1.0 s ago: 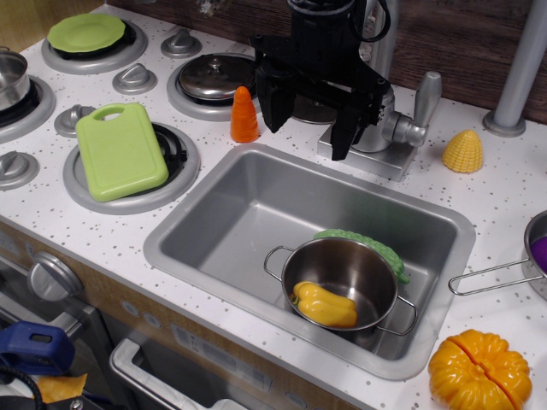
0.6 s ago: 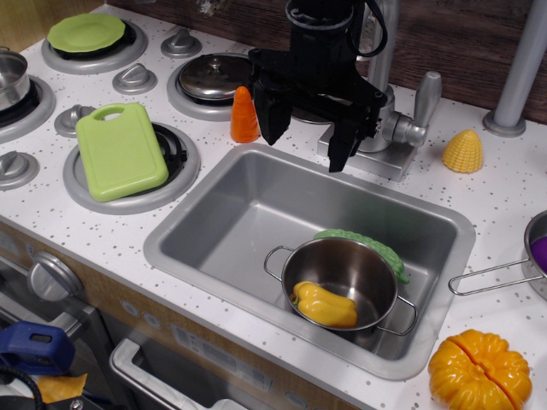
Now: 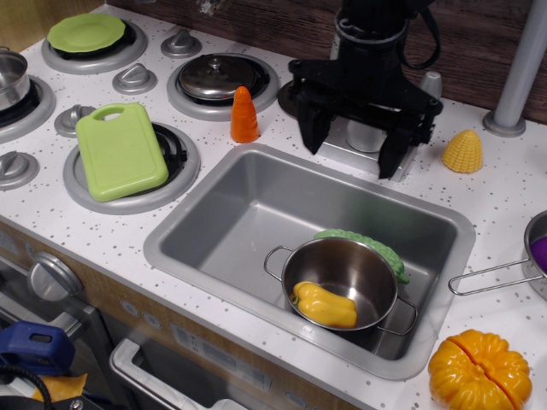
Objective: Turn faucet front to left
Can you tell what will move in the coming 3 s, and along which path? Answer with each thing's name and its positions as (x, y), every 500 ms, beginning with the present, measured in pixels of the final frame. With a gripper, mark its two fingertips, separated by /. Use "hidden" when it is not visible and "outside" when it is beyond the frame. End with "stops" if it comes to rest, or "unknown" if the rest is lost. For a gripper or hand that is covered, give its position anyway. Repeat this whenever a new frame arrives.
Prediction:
grey curved faucet spout: (363, 41) (363, 41) (363, 41) (352, 33) (341, 25) (340, 20) (338, 16)
black robot gripper: (313, 153)/(385, 178) (348, 142)/(418, 168) (352, 132)/(417, 161) (329, 105)/(386, 132) (301, 79)/(351, 109) (297, 67)/(343, 99) (294, 56)/(334, 88)

